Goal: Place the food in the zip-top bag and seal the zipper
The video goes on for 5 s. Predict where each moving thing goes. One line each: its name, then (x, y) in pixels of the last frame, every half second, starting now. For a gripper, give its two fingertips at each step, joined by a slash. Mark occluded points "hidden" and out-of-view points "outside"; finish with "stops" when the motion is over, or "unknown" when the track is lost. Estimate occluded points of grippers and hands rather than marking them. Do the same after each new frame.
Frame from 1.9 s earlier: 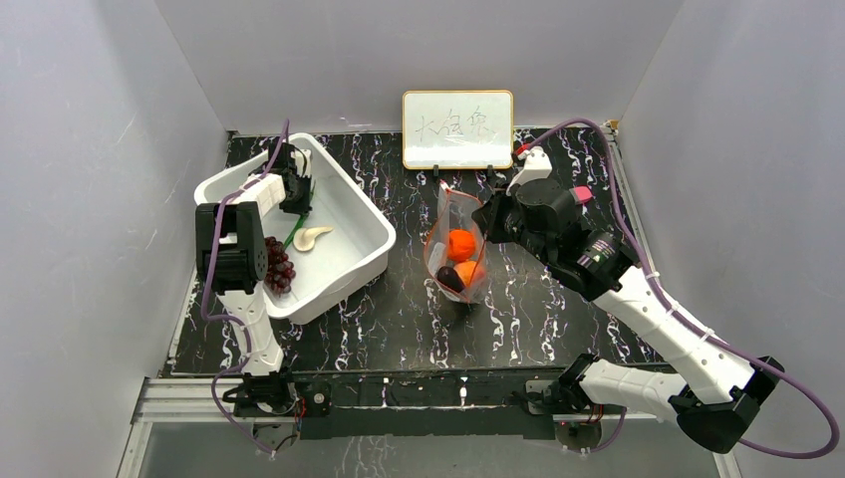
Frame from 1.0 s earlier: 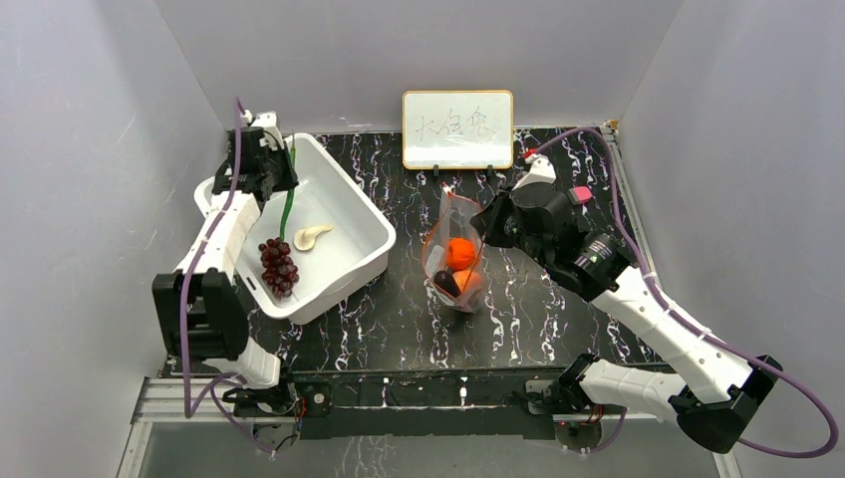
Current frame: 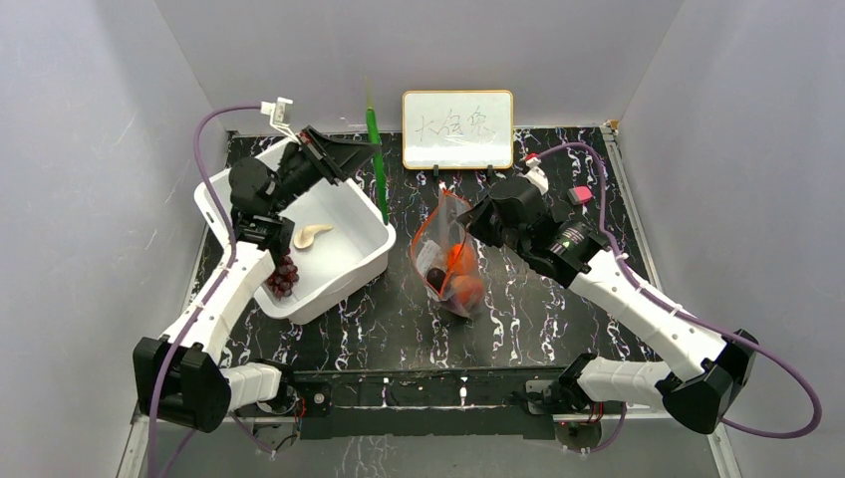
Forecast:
green chili pepper: (378, 157) (420, 181) (438, 200) (437, 216) (433, 254) (433, 278) (433, 283) (423, 282) hidden hidden hidden
clear zip-top bag with orange zipper: (449, 256) (440, 249) (440, 244) (436, 244) (437, 243) (437, 245) (439, 249) (434, 247) (439, 242) (442, 239) (449, 238)
bright orange fruit: (461, 259) (452, 252) (455, 245) (449, 244) (452, 244) (450, 243) (451, 248) (435, 250) (428, 246) (434, 243) (452, 244)
orange-pink peach: (466, 289) (454, 283) (460, 275) (450, 276) (452, 275) (454, 275) (459, 279) (437, 277) (428, 275) (430, 271) (443, 271)
dark purple plum: (437, 279) (427, 269) (427, 265) (422, 263) (421, 261) (424, 266) (428, 274) (425, 275) (438, 271) stops
robot's left gripper: (378, 145)/(379, 145) (433, 170)/(433, 171) (442, 194)/(443, 195) (441, 204)/(442, 206) (434, 207)/(439, 215) (412, 190)/(427, 204) (406, 216)/(422, 229) (420, 228)/(420, 228) (433, 221)/(433, 221) (441, 215)/(441, 215) (443, 219)/(443, 219)
robot's right gripper: (461, 218)/(461, 218) (458, 212)/(458, 212) (457, 206)/(457, 206) (456, 204)/(456, 204) (454, 202)/(454, 202) (456, 210)/(456, 210) (455, 215)/(455, 215) (458, 217)/(458, 217) (471, 208)/(471, 208) (466, 228)/(482, 227) (457, 252)/(471, 237)

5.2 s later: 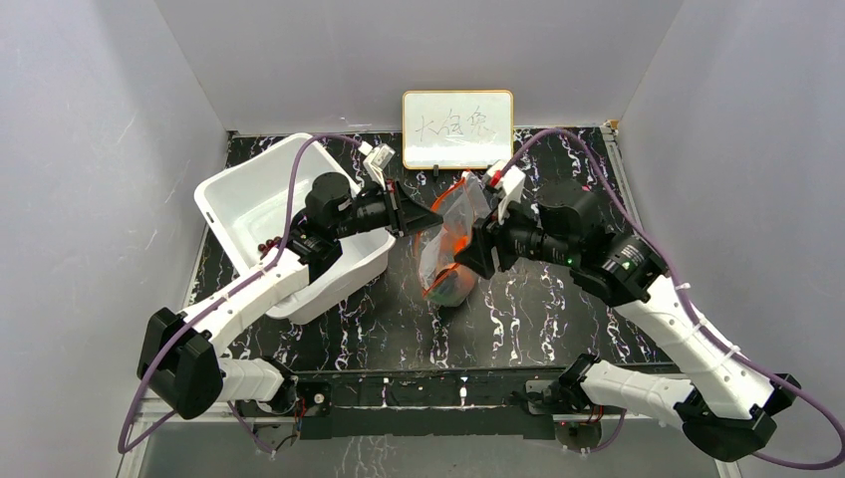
clear zip-top bag with orange zipper: (453, 240) (451, 241) (450, 241) (449, 242) (449, 242) (448, 243) (446, 244) (446, 245) (443, 250) (445, 253) (444, 258)
bright orange fruit: (463, 250) hidden hidden hidden hidden hidden hidden hidden (446, 261) (442, 246) (441, 260)
orange-pink peach: (456, 277) hidden hidden hidden hidden hidden hidden hidden hidden hidden (428, 292)
robot's right gripper: (456, 255)/(470, 240) (442, 262)/(450, 247) (428, 276)/(436, 259) (417, 293)/(422, 277) (422, 293)/(426, 285) (423, 294)/(427, 285) (425, 292)/(428, 283) (427, 287)/(428, 284) (434, 269)/(434, 269) (449, 232)/(449, 232) (446, 219)/(453, 215)

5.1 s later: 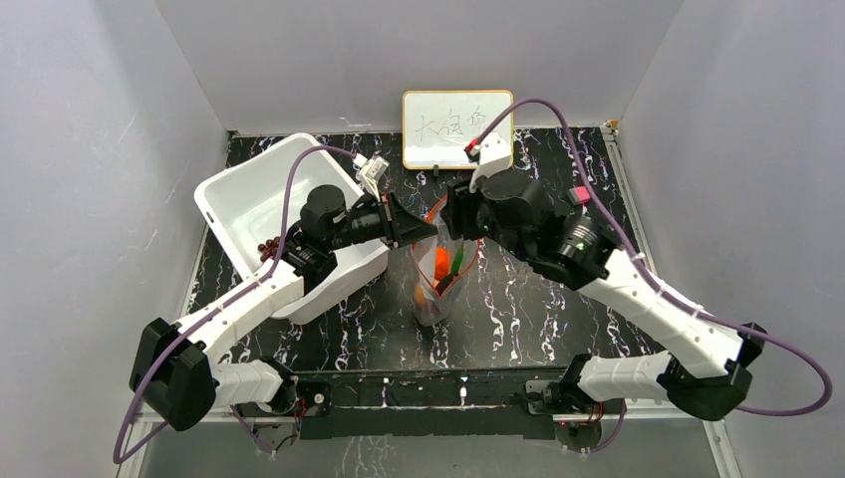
green chili pepper: (457, 263) (455, 262) (474, 267) (484, 267) (489, 266) (487, 266) (472, 263) (488, 264) (484, 263) (477, 261) (462, 262)
clear zip-top bag with orange zipper: (444, 259) (444, 254) (456, 261) (462, 263) (469, 265) (472, 266) (460, 263) (466, 261) (463, 261) (459, 261) (453, 261)
white garlic bulb: hidden hidden hidden hidden hidden (309, 238) (309, 238) (310, 237) (317, 235) (322, 231) (324, 214)
bright orange fruit: (441, 261) (437, 256) (457, 262) (470, 260) (475, 262) (471, 262) (457, 260) (472, 257) (470, 256) (465, 256) (452, 260)
orange-pink peach: (428, 292) (430, 283) (456, 287) (480, 284) (486, 285) (485, 287) (470, 285) (483, 281) (480, 280) (475, 281) (462, 285)
dark purple plum: (445, 284) (445, 281) (456, 284) (459, 287) (468, 291) (470, 295) (458, 291) (462, 286) (460, 286) (457, 286) (451, 288)
robot's left gripper: (438, 230)/(438, 230) (437, 229)/(437, 229) (429, 225)/(437, 229) (382, 205)/(414, 216) (320, 218)/(361, 223) (290, 227)/(322, 225) (297, 232)/(322, 226) (306, 236)/(326, 233) (318, 233)/(320, 233) (318, 224)/(318, 224) (319, 209)/(319, 209)
robot's right gripper: (444, 211)/(459, 205) (470, 236)/(485, 233) (477, 236)/(477, 236) (482, 231)/(482, 231) (490, 230)/(490, 230) (489, 233)/(489, 233) (481, 228)/(481, 228) stops

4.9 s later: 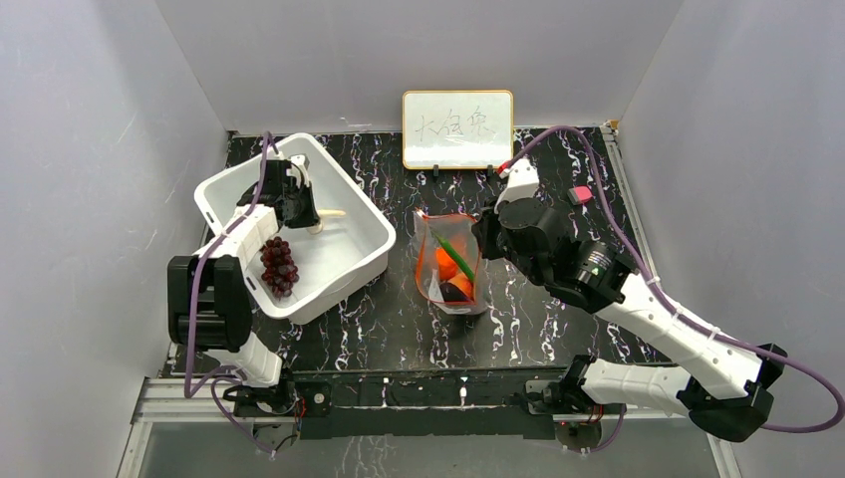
green chili pepper: (457, 260) (479, 268) (476, 260) (469, 251) (470, 251) (471, 252) (472, 253) (476, 254) (478, 252) stops
clear zip-top bag with orange zipper: (452, 263) (456, 257) (450, 252) (444, 247) (445, 245) (447, 243) (449, 243) (454, 247) (456, 247) stops
white garlic bulb: (321, 219) (333, 197) (381, 195) (430, 201) (437, 227) (445, 252) (453, 273) (465, 279) (471, 280) (475, 280) (478, 280)
bright orange fruit: (449, 260) (464, 258) (460, 250) (454, 243) (460, 244) (467, 246) (472, 247) (469, 245) (470, 242) stops
orange-pink peach: (459, 287) (471, 281) (466, 274) (459, 268) (464, 269) (469, 269) (473, 269) (476, 269) stops
dark purple plum: (452, 292) (450, 277) (443, 269) (436, 263) (437, 262) (439, 261) (441, 261) (445, 265) (448, 266) stops
robot's left gripper: (318, 220)/(318, 220) (328, 196)/(328, 196) (387, 188)/(387, 188) (433, 206)/(433, 206) (437, 221)/(440, 221) (426, 224)/(442, 225) (398, 206)/(427, 212) (330, 212)/(371, 212) (268, 232)/(305, 223) (253, 249)/(286, 237) (269, 253)/(298, 243)
robot's right gripper: (475, 226)/(475, 226) (476, 221)/(476, 221) (468, 210)/(468, 210) (471, 204)/(471, 204) (473, 201)/(473, 201) (474, 204)/(474, 204) (480, 209)/(480, 209) (484, 211)/(484, 211) (487, 210)/(487, 210) stops

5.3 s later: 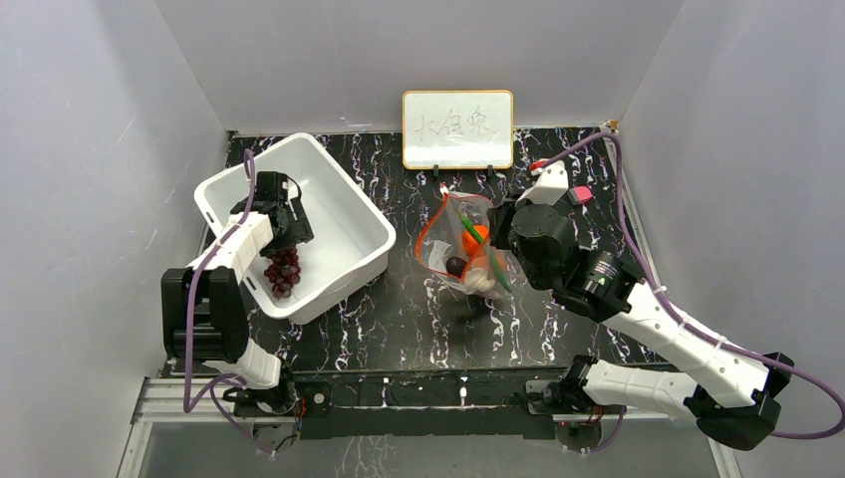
green chili pepper: (486, 251) (481, 248) (483, 247) (482, 249) (478, 254) (473, 256) (470, 252) (466, 246) (464, 246) (459, 248) (468, 255)
clear zip-top bag with orange zipper: (462, 246) (462, 244) (462, 244) (462, 244) (459, 248) (454, 251) (449, 246) (443, 238) (439, 237) (434, 231) (437, 239)
white garlic bulb: (479, 280) (478, 279) (479, 280) (478, 279) (474, 281) (469, 283) (462, 278) (452, 271) (446, 268) (435, 265) (448, 269)
bunch of dark red grapes: (283, 268) (289, 265) (285, 267) (292, 263) (304, 244) (318, 218) (336, 199) (363, 185) (407, 197) (424, 210) (426, 228)
bright orange fruit: (477, 239) (471, 239) (474, 239) (473, 239) (468, 243) (464, 247) (461, 242) (457, 233) (456, 236) (457, 238) (462, 245)
orange-pink peach: (482, 265) (481, 264) (482, 265) (481, 265) (478, 268) (473, 270) (468, 265) (462, 258) (460, 258) (457, 259) (466, 261)
dark purple plum: (456, 265) (454, 265) (455, 267) (455, 267) (450, 270) (444, 270) (439, 263) (432, 253) (428, 249) hidden hidden
robot's left gripper: (277, 250)/(303, 241) (293, 242)/(319, 233) (268, 252)/(300, 243) (284, 260)/(306, 255) (302, 242)/(312, 239) (309, 224)/(316, 222) (317, 198)/(323, 197) (340, 181)/(345, 180) (390, 180)/(392, 179) (417, 195)/(419, 195) (428, 215)/(431, 215)
robot's right gripper: (491, 210)/(491, 210) (491, 208)/(491, 208) (490, 209)/(490, 209) (490, 208)/(490, 208) (487, 209)/(487, 209) (482, 214)/(482, 214) (479, 214)/(479, 214) (472, 203)/(472, 203) (467, 197)/(467, 197) (459, 196)/(459, 196) (456, 195)/(456, 195)

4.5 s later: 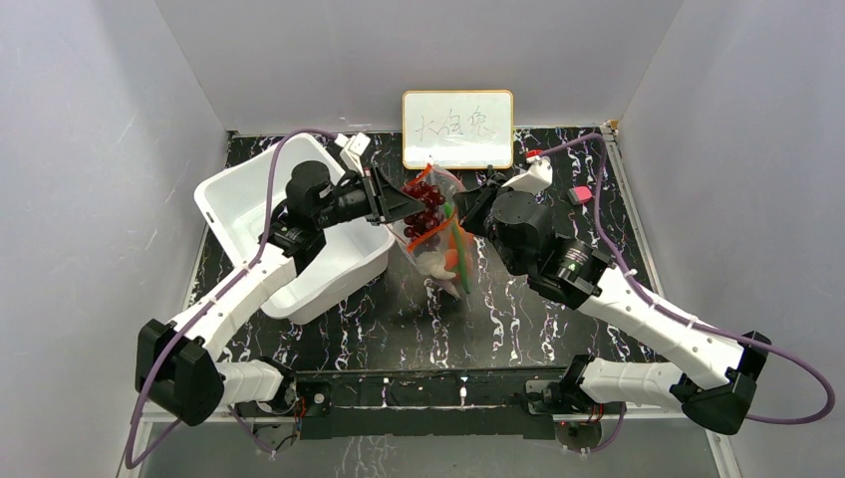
green chili pepper: (459, 248) (468, 255) (489, 260) (477, 251) (479, 250) (479, 252) (479, 256) (486, 262) (500, 269) (507, 270) (507, 271)
clear zip-top bag with orange zipper: (434, 231) (437, 239) (458, 254) (454, 248) (460, 248) (459, 248) (457, 248) (464, 254) (478, 265) stops
white garlic bulb: (434, 265) (448, 269) (470, 279) (471, 276) (478, 276) (478, 281) (471, 289) (476, 294) (493, 294) (501, 296) (502, 297)
bunch of dark red grapes: (424, 210) (426, 228) (439, 243) (438, 248) (442, 250) (445, 252) (452, 257) (460, 260) (469, 260) (474, 263) (473, 266)
bright orange fruit: (457, 238) (462, 245) (478, 248) (469, 237) (473, 240) (470, 241) (465, 240) (472, 244) (488, 250) stops
orange-pink peach: (457, 259) (466, 261) (490, 270) (485, 262) (490, 261) (486, 265) hidden hidden (505, 273) stops
dark purple plum: hidden hidden hidden hidden hidden hidden hidden (448, 265) (459, 277) (465, 280) (465, 282)
robot's left gripper: (423, 206)/(425, 206) (427, 221)/(436, 223) (405, 209)/(427, 216) (396, 232)/(412, 236) (408, 251)/(415, 253) (419, 249)/(419, 249) (436, 224)/(436, 224) (407, 203)/(433, 206) (325, 210)/(366, 208) (293, 234)/(329, 222) (274, 256)/(305, 234)
robot's right gripper: (458, 195)/(458, 195) (455, 199)/(455, 199) (464, 209)/(464, 209) (468, 208)/(468, 208) (469, 208)/(469, 208) (470, 209)/(470, 209) (477, 222)/(477, 222) (482, 220)/(482, 220) (502, 218)/(502, 218) stops

